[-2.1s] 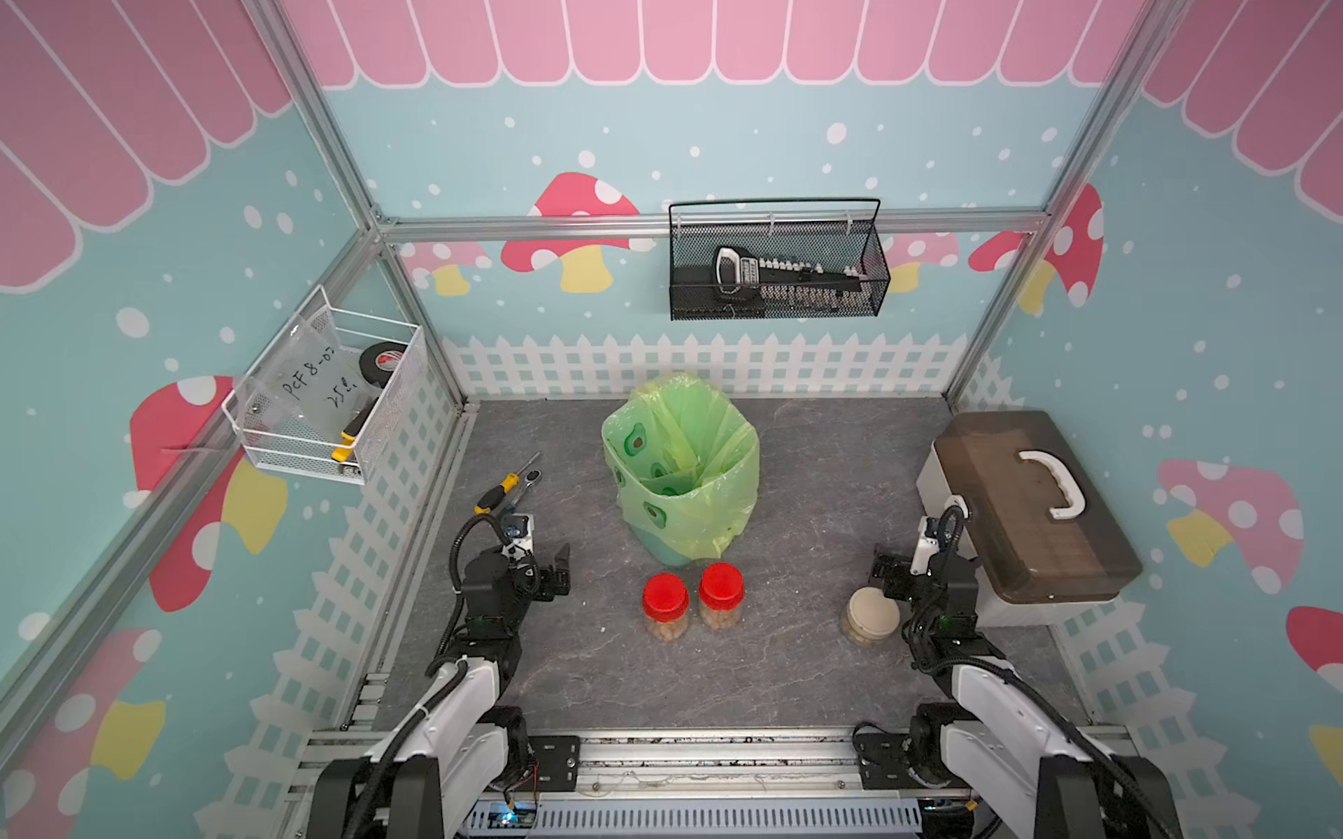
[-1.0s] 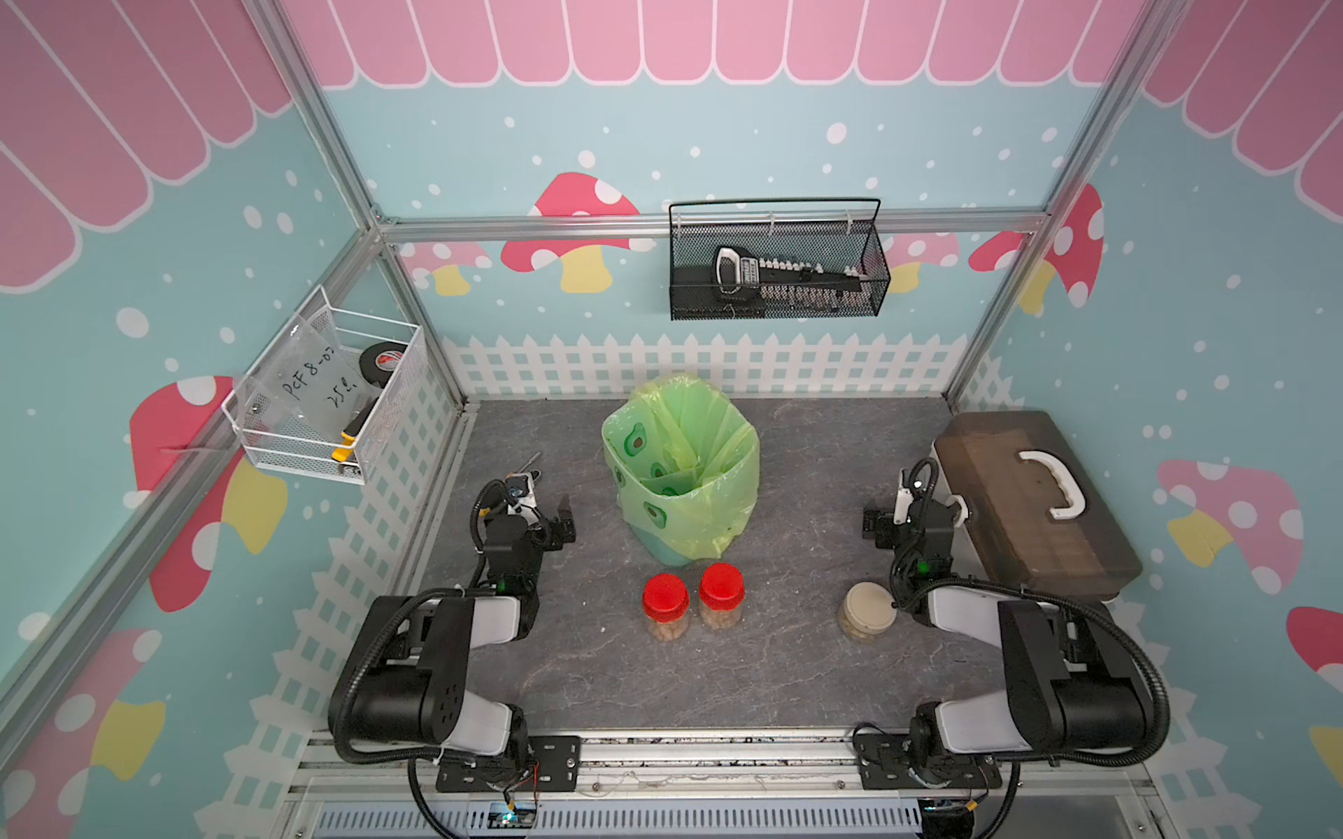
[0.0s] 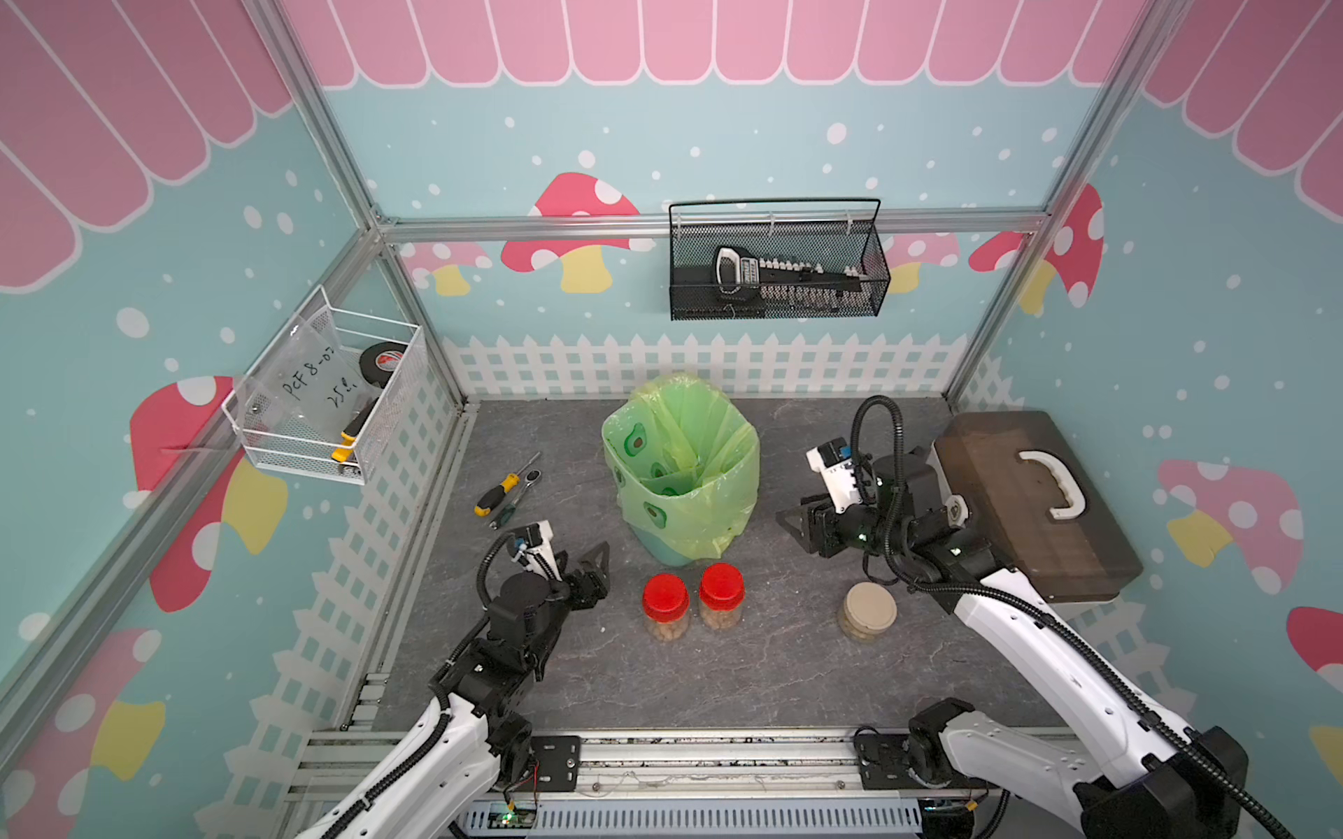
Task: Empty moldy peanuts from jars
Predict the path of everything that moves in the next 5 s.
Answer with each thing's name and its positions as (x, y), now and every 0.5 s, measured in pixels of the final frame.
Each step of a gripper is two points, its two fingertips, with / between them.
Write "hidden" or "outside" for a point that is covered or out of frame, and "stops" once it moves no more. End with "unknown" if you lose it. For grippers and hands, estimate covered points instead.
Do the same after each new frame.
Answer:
peanut jar with red cap: (720, 596) (720, 596) (720, 596) (720, 596) (728, 594) (795, 552) (799, 535) stops
robot's left gripper: (566, 552)/(605, 546) (586, 589)/(629, 587) (586, 600)/(633, 600) (584, 602)/(632, 602) (584, 604)/(632, 604) (585, 605)/(633, 606) (585, 606)/(634, 607) (585, 605)/(634, 607) (593, 604)/(636, 605) (600, 598)/(643, 601) (605, 600)/(650, 604)
robot's right gripper: (776, 516)/(800, 505) (720, 563)/(742, 542) (704, 590)/(741, 557) (703, 590)/(741, 560) (714, 586)/(742, 565) (782, 540)/(813, 527) (787, 520)/(816, 511) (785, 519)/(826, 505) (708, 571)/(738, 538) (669, 593)/(702, 554) (659, 611)/(694, 571)

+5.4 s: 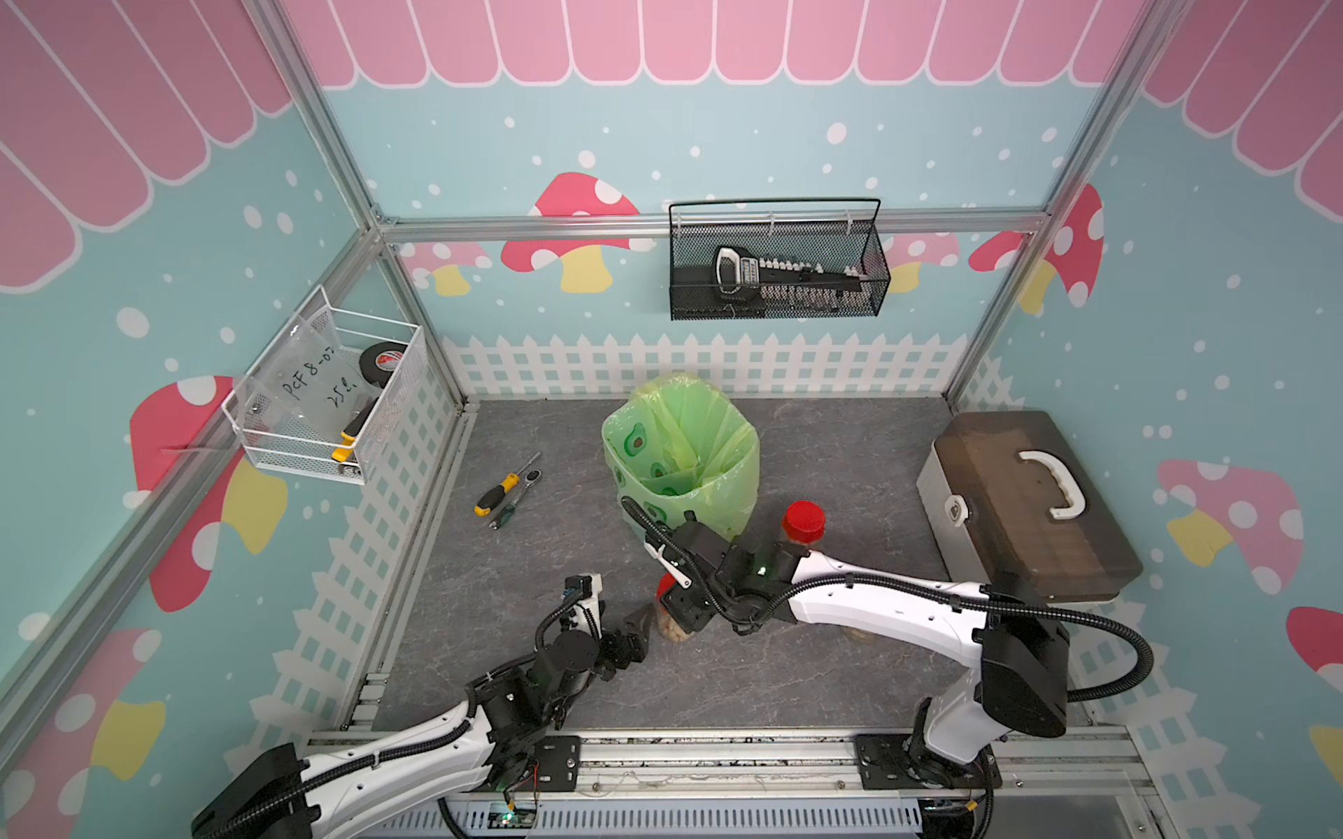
clear peanut jar: (676, 610) (704, 591) (718, 582) (715, 581) (710, 582) (705, 584) (703, 585) (701, 587) (701, 585) stops
red screw lid: (676, 594) (707, 571) (725, 558) (726, 557) (726, 554) (723, 557) (722, 558) (720, 562) (718, 562) (713, 554) (709, 550)
robot's left gripper: (606, 603)/(651, 608) (617, 599)/(663, 613) (657, 588)/(699, 620) (691, 578)/(729, 615) (698, 573)/(731, 611) (694, 573)/(727, 613) (695, 584)/(722, 618) (694, 582)/(726, 623) (701, 590)/(722, 618) (698, 587)/(721, 616) (694, 582)/(719, 608)
robot's right gripper: (665, 606)/(693, 577) (688, 596)/(715, 570) (726, 564)/(751, 543) (717, 573)/(738, 550) (722, 570)/(741, 545) (716, 573)/(734, 549) (717, 573)/(734, 549) (716, 576)/(732, 551) (714, 577)/(730, 552) (714, 579)/(738, 547) (710, 553)/(746, 532)

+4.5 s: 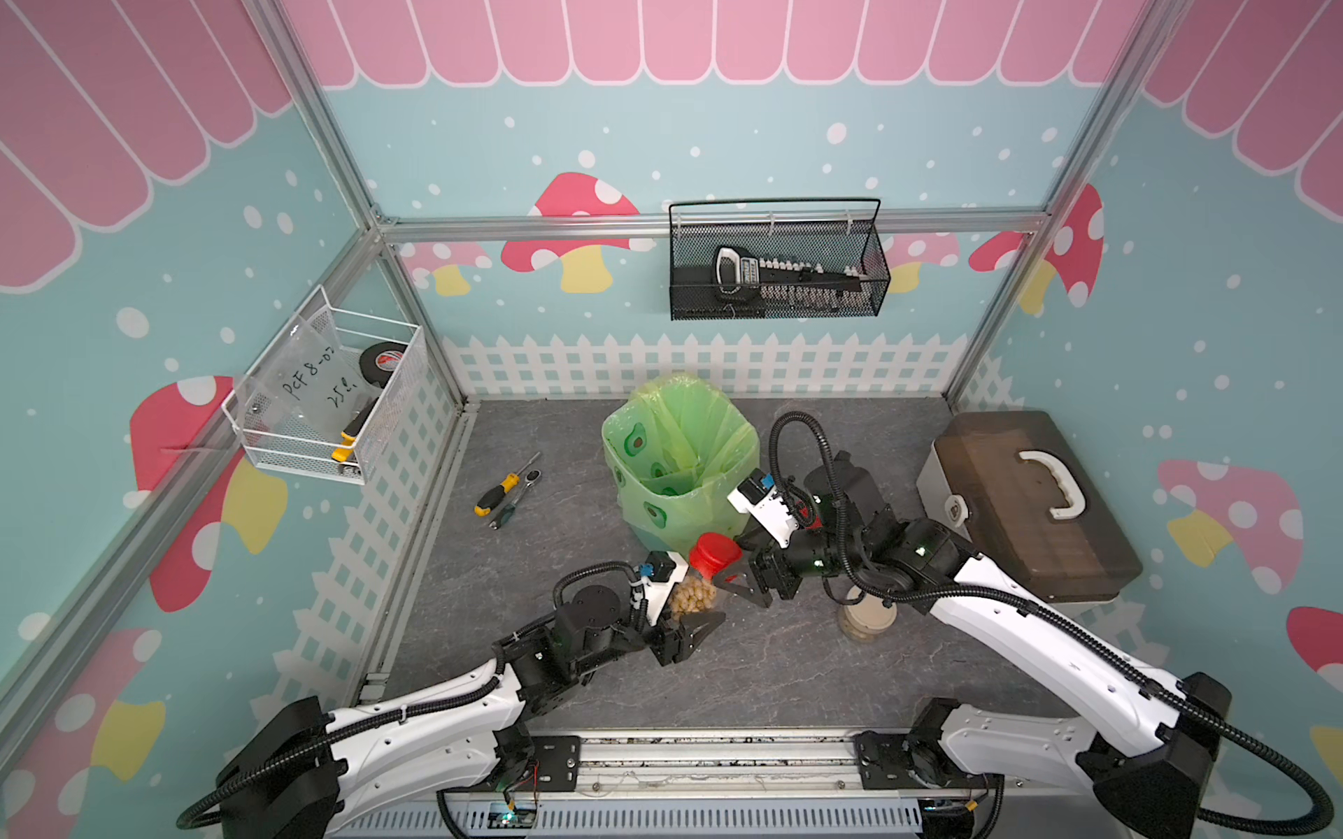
clear peanut jar: (699, 583) (697, 577) (697, 574) (698, 573) (702, 575) (704, 582) (690, 566) (684, 557) (689, 561) (694, 564) (698, 571)
red screw lid: (713, 554) (709, 550) (708, 546) (708, 543) (710, 545) (711, 548) (697, 532) (690, 524) (694, 527) (698, 531) (702, 537)
robot's left gripper: (698, 587)/(721, 616) (694, 582)/(719, 608) (694, 579)/(719, 606) (692, 580)/(718, 606) (701, 583)/(723, 610) (721, 596)/(730, 629) (700, 572)/(721, 598) (686, 566)/(711, 589) (687, 568)/(712, 591) (690, 569)/(714, 593) (712, 583)/(724, 614)
robot's right gripper: (714, 579)/(738, 547) (710, 553)/(746, 532) (696, 542)/(729, 527) (694, 539)/(720, 529) (696, 544)/(715, 527) (702, 562)/(702, 531) (705, 558)/(722, 516) (695, 526)/(729, 509) (678, 524)/(708, 511) (681, 525)/(701, 512) (698, 543)/(700, 520)

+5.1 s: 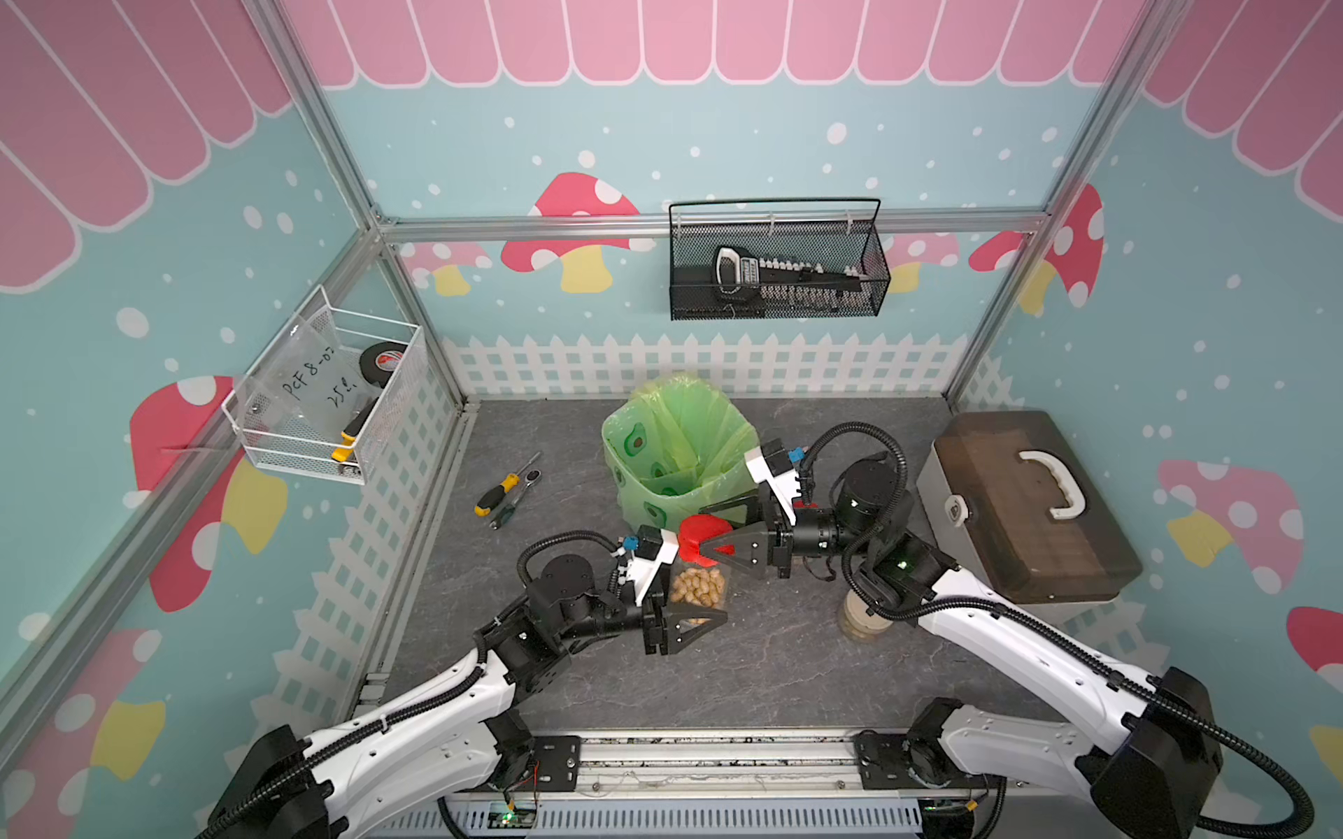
clear peanut jar: (699, 573) (688, 558) (682, 552) (680, 550) (682, 551) (699, 561) (700, 562) (688, 551) (686, 547) (684, 550) (692, 558)
red screw lid: (703, 539) (695, 522) (690, 518) (688, 516) (691, 518) (710, 529) (710, 527) (696, 519) stops
robot's left gripper: (714, 584)/(724, 617) (692, 567)/(714, 594) (682, 561)/(707, 583) (681, 563)/(707, 584) (681, 565)/(706, 587) (708, 576)/(725, 603) (701, 570)/(720, 597) (682, 558)/(709, 582) (680, 557)/(709, 580) (681, 559)/(709, 582) (696, 567)/(714, 595)
robot's right gripper: (699, 547)/(699, 521) (689, 547)/(704, 515) (674, 529)/(707, 511) (666, 517)/(700, 503) (668, 518)/(691, 506) (700, 530)/(703, 513) (710, 524)/(720, 499) (687, 514)/(722, 495) (676, 509)/(707, 496) (672, 511)/(695, 499) (684, 520)/(693, 500)

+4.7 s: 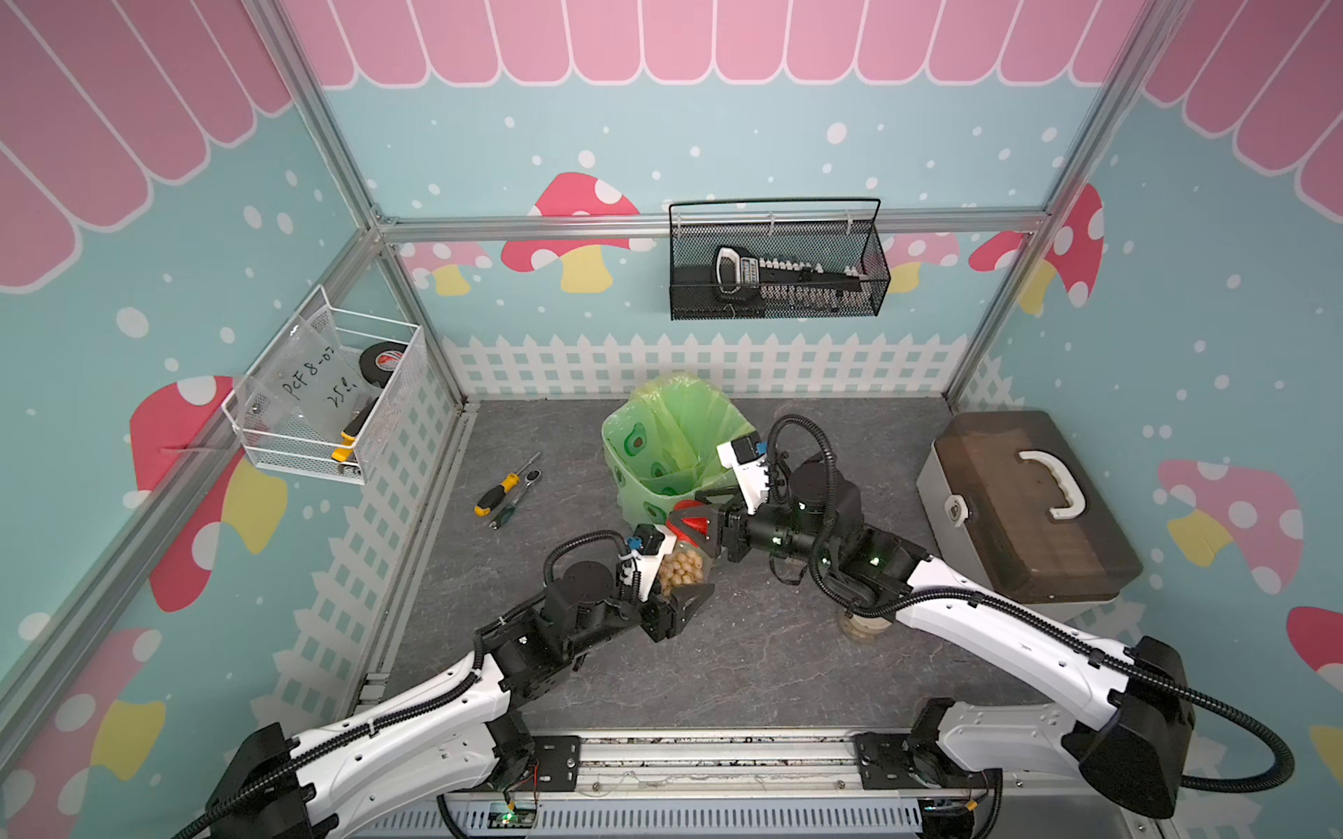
robot's left gripper: (683, 562)/(709, 587) (706, 572)/(719, 603) (693, 559)/(713, 586) (678, 553)/(708, 577) (671, 548)/(703, 570) (683, 553)/(708, 580) (706, 564)/(722, 596) (682, 545)/(708, 569) (671, 541)/(703, 562) stops
robot's right gripper: (672, 516)/(693, 501) (691, 528)/(693, 504) (696, 528)/(707, 492) (667, 505)/(707, 482) (658, 503)/(691, 489) (677, 512)/(694, 494) (697, 530)/(699, 497) (692, 501)/(728, 473) (668, 493)/(712, 476) (654, 493)/(696, 477) (659, 497)/(682, 482)

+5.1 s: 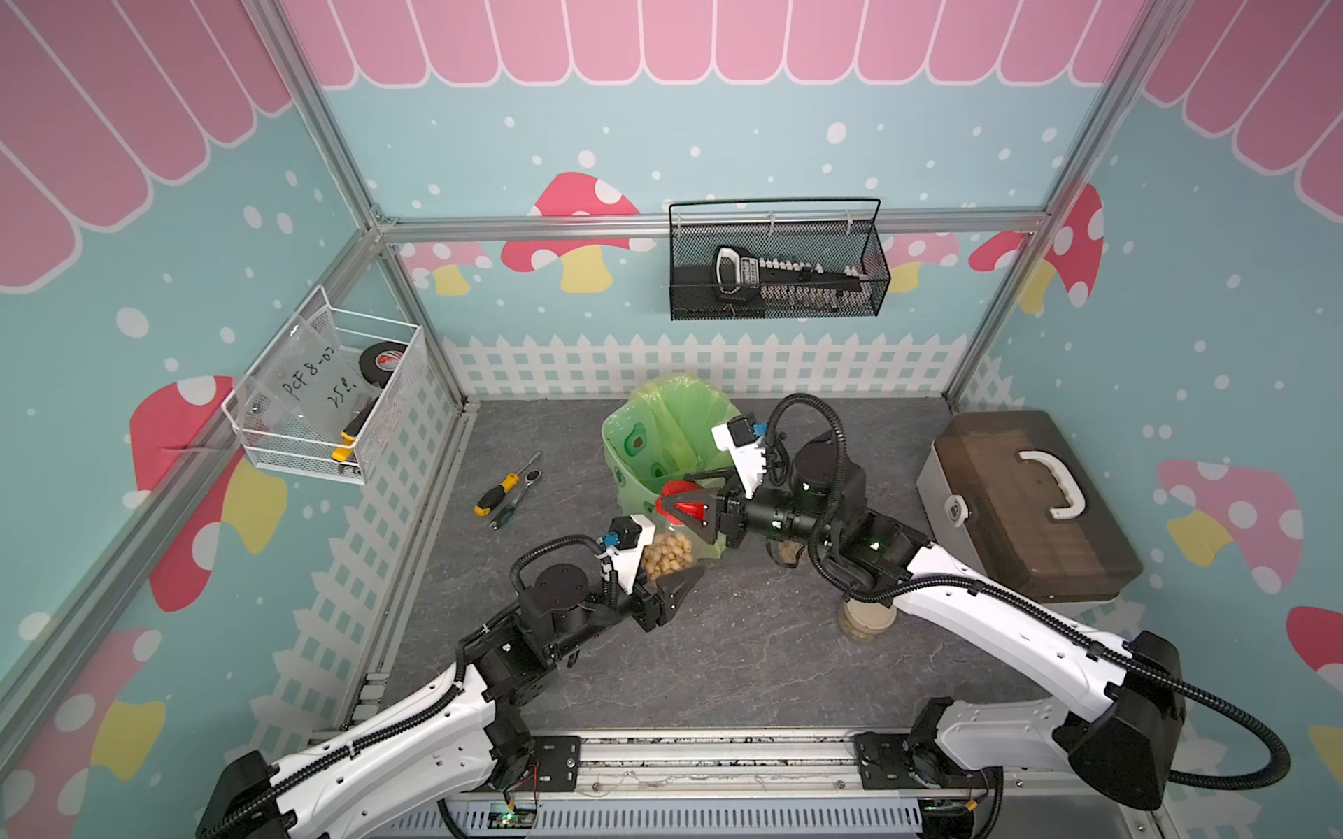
red screw lid: (682, 501) (698, 507) (704, 503) (724, 538) (759, 587) (776, 610) stops
robot's left gripper: (670, 543)/(698, 568) (694, 554)/(710, 584) (684, 547)/(704, 572) (676, 545)/(701, 568) (663, 541)/(690, 562) (664, 546)/(690, 568) (678, 559)/(698, 587) (688, 563)/(703, 595) (694, 559)/(706, 594) (694, 557)/(705, 594) (684, 553)/(705, 606)
robot's right gripper: (666, 499)/(684, 483) (689, 513)/(686, 489) (689, 507)/(709, 471) (671, 504)/(707, 481) (720, 507)/(757, 488) (733, 545)/(766, 514) (702, 560)/(715, 514) (698, 570)/(691, 517) (676, 576)/(668, 527) (669, 566)/(663, 528) (674, 562)/(676, 528)

